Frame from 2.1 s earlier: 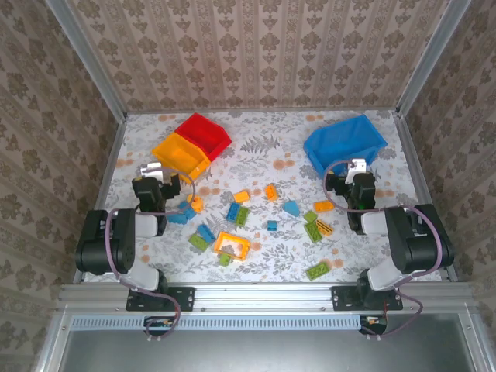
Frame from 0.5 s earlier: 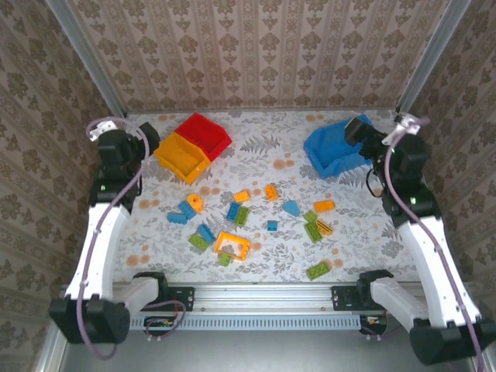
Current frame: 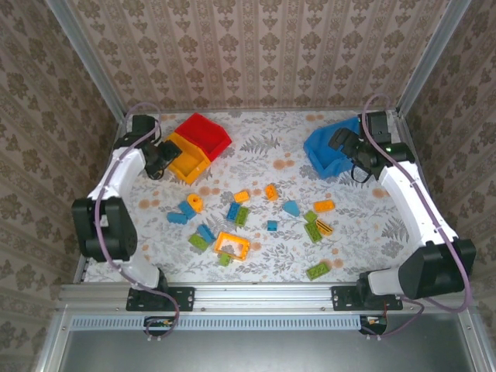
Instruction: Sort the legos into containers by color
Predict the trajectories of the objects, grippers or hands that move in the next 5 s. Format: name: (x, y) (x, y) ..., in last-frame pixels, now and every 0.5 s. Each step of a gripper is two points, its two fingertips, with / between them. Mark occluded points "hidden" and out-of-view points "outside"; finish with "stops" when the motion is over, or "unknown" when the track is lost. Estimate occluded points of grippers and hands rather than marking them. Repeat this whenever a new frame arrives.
yellow bin: (181, 157) (181, 157) (184, 158) (198, 159) (214, 162) (223, 167) (220, 163) (216, 160) stops
red bin: (204, 136) (204, 136) (207, 138) (227, 149) (249, 159) (259, 167) (255, 163) (251, 158) stops
large blue bin: (344, 146) (344, 146) (344, 146) (341, 146) (322, 150) (303, 157) (298, 155) (293, 153) stops
small orange lego brick: (271, 192) (271, 192) (271, 192) (271, 192) (272, 194) (275, 202) (275, 202) (275, 202) (275, 202) hidden hidden
robot's left gripper: (162, 170)/(176, 156) (167, 172)/(177, 163) (172, 172)/(178, 168) (180, 169)/(182, 168) (201, 167)/(204, 167) (208, 173)/(210, 173) (200, 163)/(202, 163) (201, 165)/(204, 165) (186, 156)/(201, 155) (187, 203)/(202, 199) (194, 241)/(205, 238)
robot's right gripper: (337, 142)/(361, 158) (341, 145)/(359, 162) (342, 153)/(358, 167) (344, 153)/(355, 163) (335, 157)/(338, 158) (321, 162)/(325, 163) (309, 155)/(312, 155) (304, 154)/(314, 155) (302, 147)/(319, 147) (247, 229)/(256, 219) (237, 242)/(244, 232)

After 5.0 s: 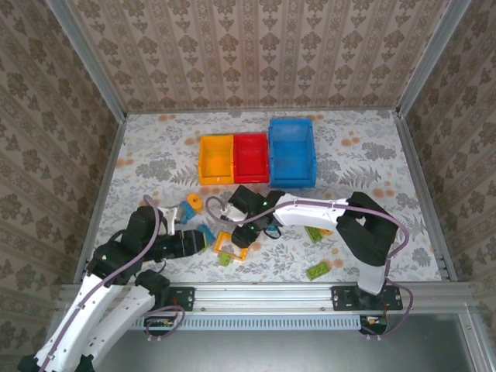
orange window frame lego: (232, 246) (251, 216) (270, 187) (289, 158) (288, 149) (284, 146) (283, 148) stops
robot's left gripper: (194, 241)/(205, 239) (194, 251)/(205, 249) (198, 243)/(209, 241) (230, 193)/(243, 194) (250, 170)/(263, 172) (268, 147)/(282, 149) (262, 154)/(277, 157) (221, 182)/(237, 182) (186, 223)/(202, 218) (162, 229)/(175, 214) (167, 225)/(173, 211)
robot's right gripper: (237, 242)/(243, 232) (237, 237)/(238, 236) (239, 228)/(240, 227) (298, 161)/(299, 161) (298, 150)/(298, 150) (291, 147)/(291, 147) (287, 147)/(295, 148) (288, 129)/(306, 130) (267, 221)/(282, 212) (242, 226)/(255, 214) (227, 227)/(240, 213)

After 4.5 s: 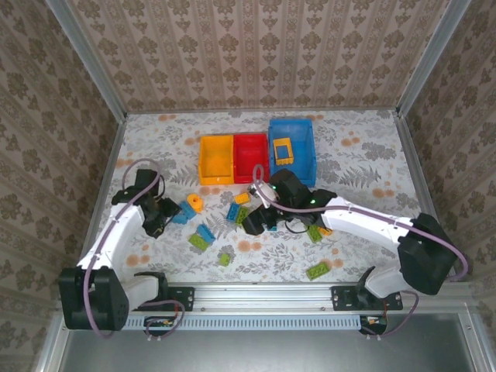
blue lego brick: (177, 218) (176, 218) (175, 219) (199, 159) (217, 165) (222, 165) (224, 164) stops
long green lego brick: (313, 232) (313, 232) (313, 232) (313, 232) (313, 232) (313, 232) (313, 232) (313, 232) (308, 225) (276, 192) (250, 166)
robot's left gripper: (162, 229)/(175, 214) (166, 225)/(173, 211) (170, 222)/(172, 216) (192, 156)/(197, 153) (214, 159)/(220, 158) (211, 165)/(223, 164) (228, 182)/(244, 185) (231, 201)/(247, 205) (228, 198)/(244, 201) (202, 183)/(220, 182) (197, 185)/(216, 183)
robot's right gripper: (243, 225)/(256, 214) (228, 227)/(240, 213) (226, 224)/(239, 211) (240, 178)/(256, 171) (244, 172)/(262, 167) (265, 183)/(285, 178) (304, 233)/(326, 231) (305, 234)/(323, 235) (303, 234)/(312, 233) (248, 179)/(256, 179) (243, 166)/(255, 167)

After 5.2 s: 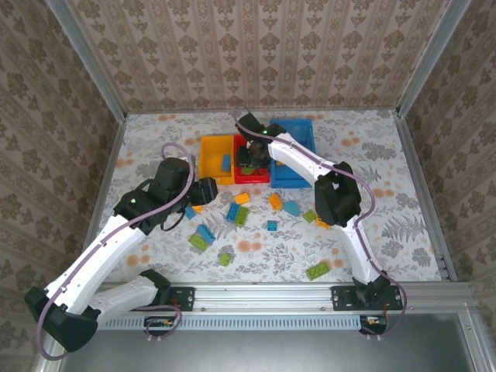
blue lego brick: (187, 209) (187, 209) (187, 209) (186, 211) (185, 212) hidden (216, 167) (216, 169) hidden hidden hidden
robot's left gripper: (193, 189)/(212, 186) (178, 219)/(193, 209) (185, 222)/(199, 213) (183, 217)/(194, 211) (177, 219)/(184, 215) (208, 170)/(216, 169) (213, 170)/(221, 170) (211, 172)/(224, 171) (223, 171)/(239, 172) (249, 182)/(264, 189) (265, 179)/(280, 188)
robot's right gripper: (241, 165)/(254, 166) (225, 179)/(242, 173) (229, 213)/(244, 204) (227, 212)/(242, 203) (224, 207)/(238, 198) (243, 169)/(259, 166) (248, 170)/(265, 168) (265, 179)/(283, 179) (314, 193)/(332, 202) (321, 193)/(333, 208) (322, 199)/(329, 211)

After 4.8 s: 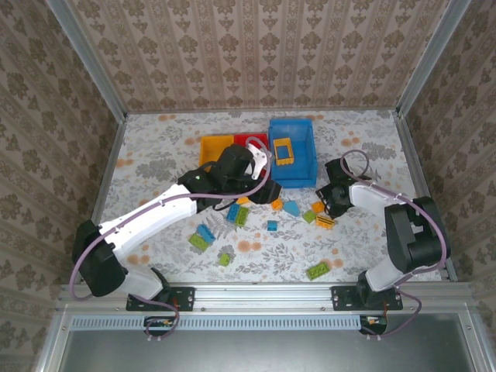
long orange lego brick: (321, 206) (308, 191) (295, 176) (288, 170) (295, 173) stops
long green lego brick: (317, 270) (317, 270) (317, 270) (317, 270) (317, 270) (317, 270) (317, 270) (317, 270) (316, 267) (298, 235) (266, 177)
robot's left gripper: (262, 180)/(278, 189) (264, 178)/(279, 186) (262, 164)/(278, 173) (257, 170)/(273, 178) (267, 192)/(280, 205) (306, 239)/(316, 265) (310, 256)/(321, 282) (316, 260)/(327, 278) (314, 260)/(320, 272) (301, 244)/(306, 251) (254, 153)/(262, 156)
robot's right gripper: (322, 198)/(330, 211) (324, 197)/(328, 205) (293, 153)/(300, 157) (284, 162)/(294, 165) (286, 153)/(301, 158) (341, 133)/(363, 146) (352, 151)/(374, 165) (353, 163)/(375, 177) (353, 164)/(374, 179) (350, 164)/(371, 178) (300, 167)/(320, 170)

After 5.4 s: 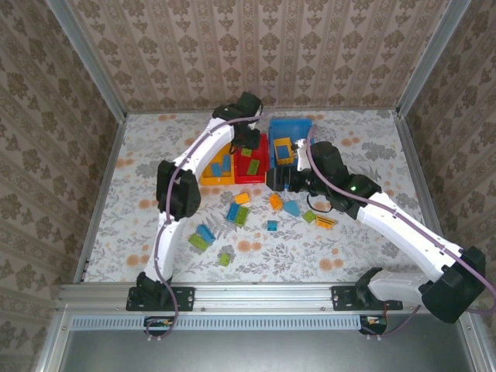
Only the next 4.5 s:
long green lego brick: (247, 148) (250, 157) (250, 158) (246, 164) stops
blue lego brick: (206, 233) (206, 233) (206, 233) (206, 233) (206, 233) (206, 233) (207, 233) (211, 233) (215, 235) (218, 237)
robot's left gripper: (245, 144)/(253, 145) (247, 153)/(254, 154) (245, 154)/(255, 156) (247, 156)/(259, 158) (214, 166)/(228, 163) (190, 235)/(208, 225) (198, 232)/(210, 224) (204, 229)/(216, 222) (212, 229)/(223, 224) (210, 233)/(222, 231)
robot's right gripper: (267, 176)/(287, 174) (265, 173)/(285, 172) (266, 173)/(286, 172) (268, 175)/(288, 174) (267, 185)/(287, 177) (236, 222)/(251, 207) (233, 226)/(247, 211) (232, 226)/(247, 211) (233, 227)/(248, 212) (235, 229)/(250, 214)

